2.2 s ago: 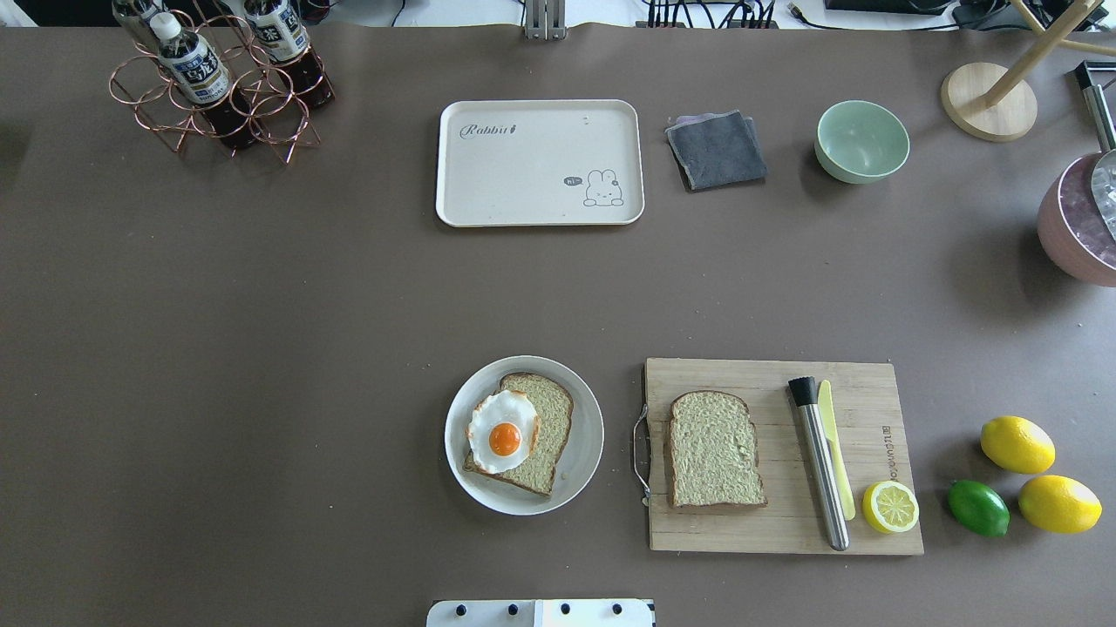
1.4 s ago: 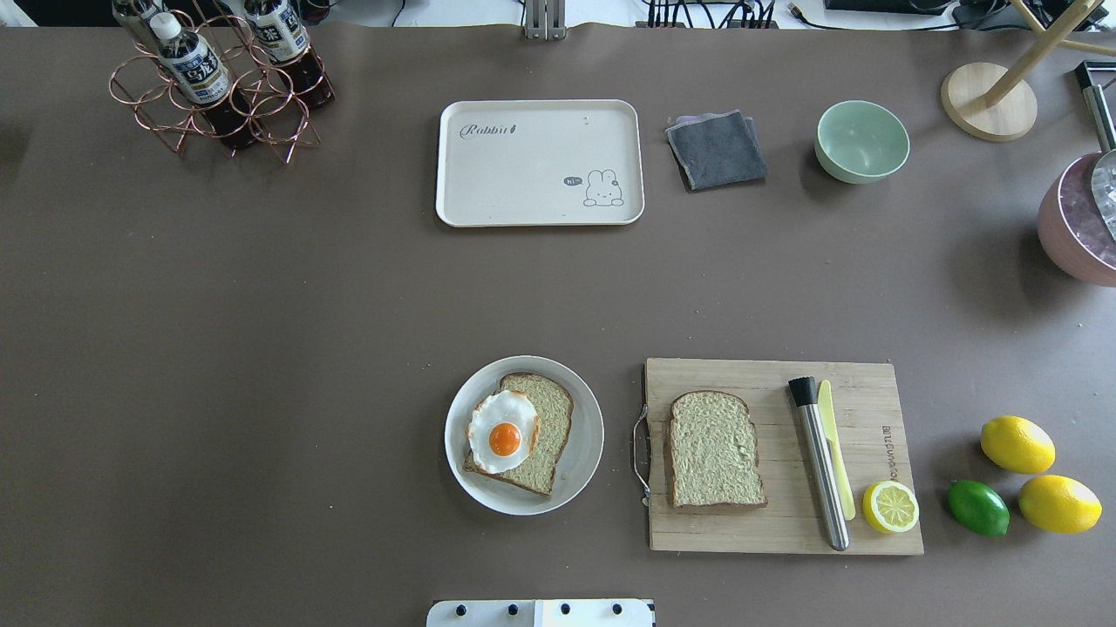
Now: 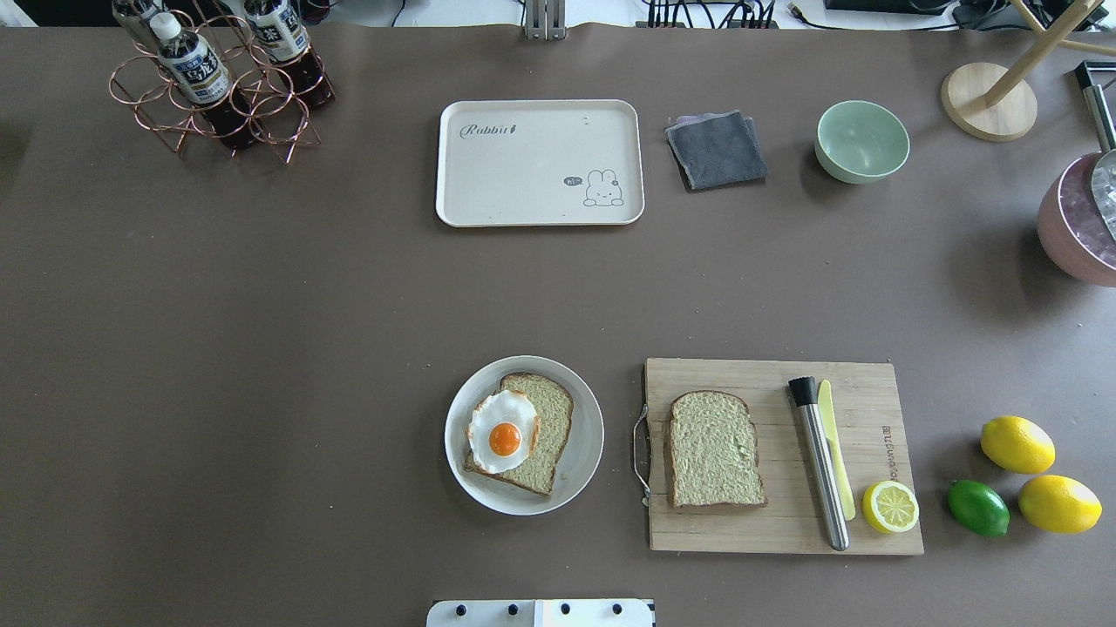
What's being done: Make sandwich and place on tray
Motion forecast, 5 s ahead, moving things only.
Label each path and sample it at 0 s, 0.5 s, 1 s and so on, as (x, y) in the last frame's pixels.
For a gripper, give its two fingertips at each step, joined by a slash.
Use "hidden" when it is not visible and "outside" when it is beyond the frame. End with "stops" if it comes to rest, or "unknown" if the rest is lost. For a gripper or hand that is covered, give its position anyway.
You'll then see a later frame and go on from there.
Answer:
robot's left gripper: outside outside outside outside outside outside outside outside (74, 121)/(144, 106) (206, 175)/(272, 155) (253, 203)/(318, 184)
robot's right gripper: outside outside outside outside outside outside outside outside (1034, 134)/(1093, 131) (913, 161)/(968, 169) (831, 210)/(885, 219)

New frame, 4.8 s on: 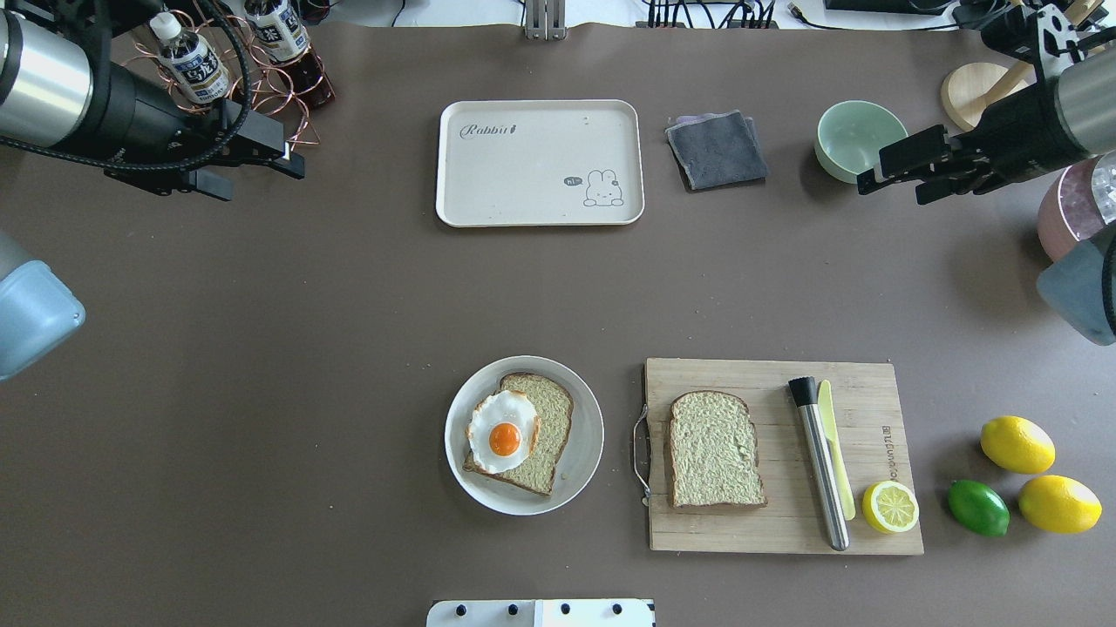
robot's left gripper: (235, 191)/(302, 172) (261, 211)/(327, 194) (270, 223)/(335, 208) (322, 271)/(386, 260) (344, 306)/(407, 293) (346, 357)/(410, 341) (355, 418)/(422, 397) (361, 437)/(428, 416) stops
robot's right gripper: (857, 190)/(912, 199) (809, 230)/(864, 240) (743, 303)/(800, 310) (719, 347)/(777, 351) (731, 375)/(788, 376) (724, 398)/(782, 399) (729, 410)/(787, 410) (721, 435)/(778, 432) (723, 454)/(776, 449) (737, 455)/(759, 452) (741, 451)/(748, 450)

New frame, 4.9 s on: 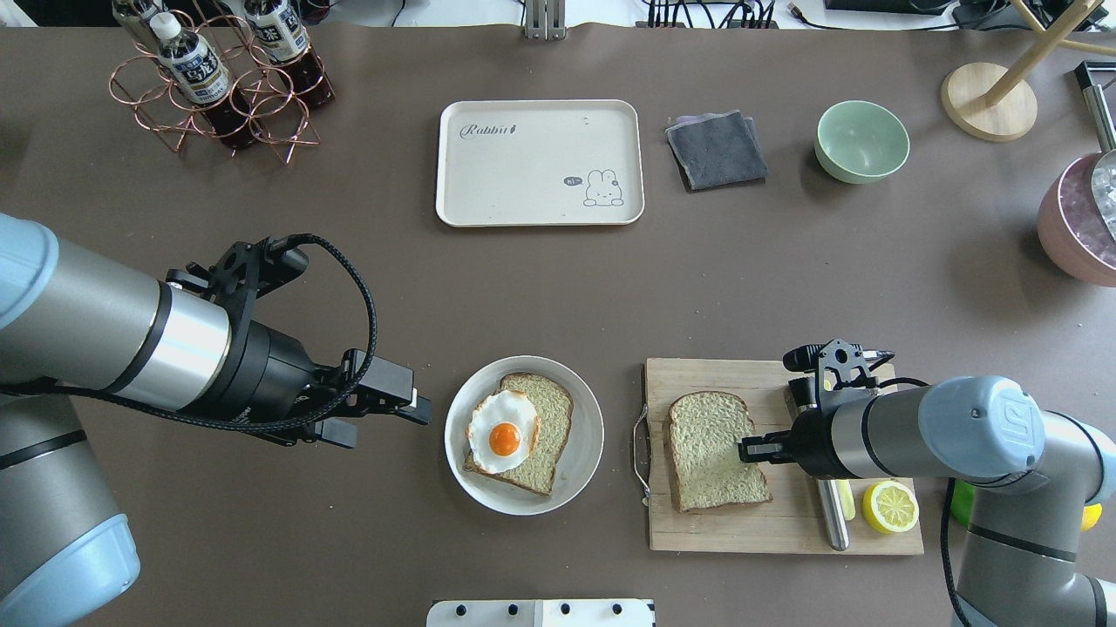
plain bread slice: (718, 451) (682, 433) (646, 416) (599, 409) (542, 411) (531, 415) (520, 419) stops
robot's left gripper: (359, 435)/(427, 413) (358, 430)/(425, 408) (358, 429)/(426, 407) (360, 427)/(427, 405) (352, 416)/(419, 393) (337, 403)/(403, 378) (327, 407)/(392, 382) stops
robot's right gripper: (742, 452)/(749, 451) (736, 436)/(742, 436) (693, 417)/(697, 417) (627, 407)/(631, 408) (578, 419)/(582, 421) (563, 428)/(566, 429) (553, 430)/(557, 432) (551, 431)/(555, 432) (554, 431)/(558, 432) (538, 413)/(581, 429) (565, 377)/(623, 392)

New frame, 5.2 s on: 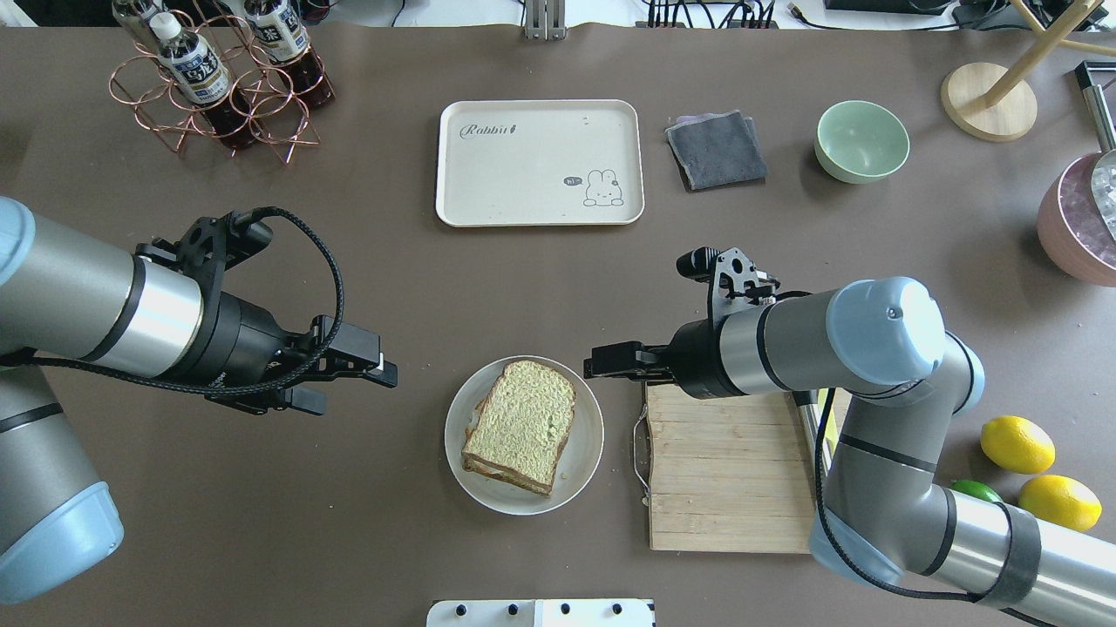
robot's left gripper: (328, 401)/(393, 376) (328, 384)/(392, 365) (352, 395)/(412, 385) (382, 413)/(431, 408) (409, 420)/(453, 417) (418, 416)/(455, 413) (432, 414)/(459, 412) (435, 418)/(459, 416) (445, 421)/(464, 420) (453, 422)/(458, 421) (455, 421)/(457, 421)
robot's right gripper: (589, 369)/(647, 376) (635, 338)/(690, 339) (687, 300)/(738, 302) (706, 298)/(755, 300) stops

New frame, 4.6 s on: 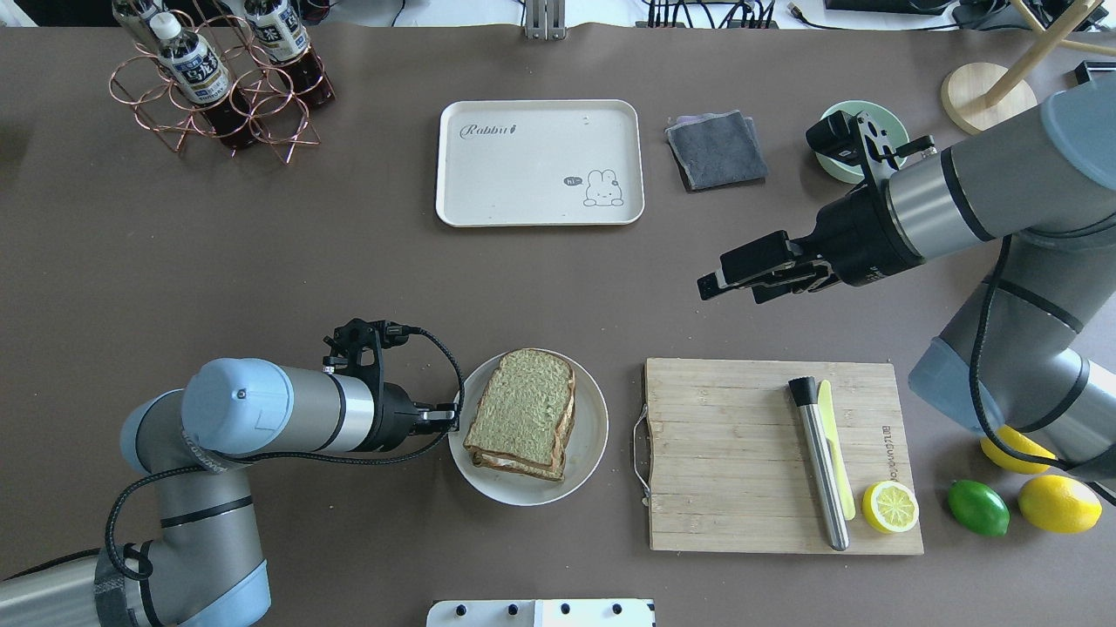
plain bread slice: (521, 408) (526, 404) (531, 390) (537, 324) (536, 272) (535, 220) (533, 182) (531, 143) (533, 124) (537, 140) (531, 146)
round white plate: (528, 427) (532, 422) (536, 407) (542, 342) (541, 291) (540, 241) (538, 200) (535, 159) (536, 137) (539, 152) (533, 159)
bread slice with egg: (525, 423) (529, 419) (533, 404) (539, 340) (538, 290) (537, 241) (536, 203) (534, 165) (535, 145) (538, 159) (533, 165)
fried egg: hidden hidden (516, 406) (521, 342) (521, 293) (521, 244) (521, 207) (521, 169) (524, 148) (527, 161) (521, 165)
robot's left gripper: (453, 422)/(457, 421) (456, 421)/(458, 421) (459, 408)/(461, 408) (466, 339)/(468, 338) (464, 281)/(466, 280) (466, 257)/(468, 256) (477, 207)/(479, 206) (470, 170)/(472, 169) (479, 176)/(481, 174) (482, 190)/(484, 188) (478, 196)/(479, 194)
robot's right gripper: (701, 291)/(751, 295) (701, 291)/(752, 295) (701, 289)/(751, 293) (702, 286)/(752, 290) (714, 257)/(765, 265) (724, 203)/(777, 220) (729, 169)/(782, 193) (729, 142)/(781, 171) (725, 117)/(777, 150) stops

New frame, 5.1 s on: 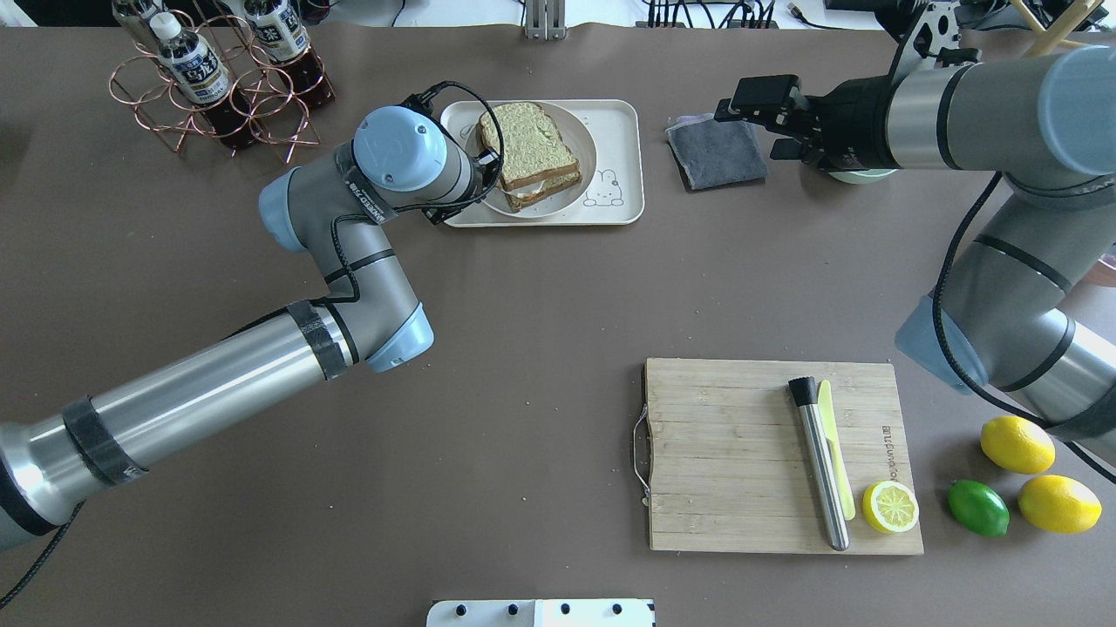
robot's left gripper: (477, 197)/(479, 195) (464, 203)/(484, 185) (458, 190)/(485, 166) (425, 207)/(470, 167) (359, 215)/(413, 174) (298, 210)/(357, 171) (228, 193)/(294, 164) (101, 184)/(177, 165) outside/(5, 181) outside outside
robot's right gripper: (719, 113)/(770, 149) (715, 115)/(766, 151) (713, 115)/(764, 151) (713, 114)/(765, 150) (721, 110)/(772, 147) (788, 80)/(841, 113) (922, 75)/(990, 86) (1076, 115)/outside outside outside outside

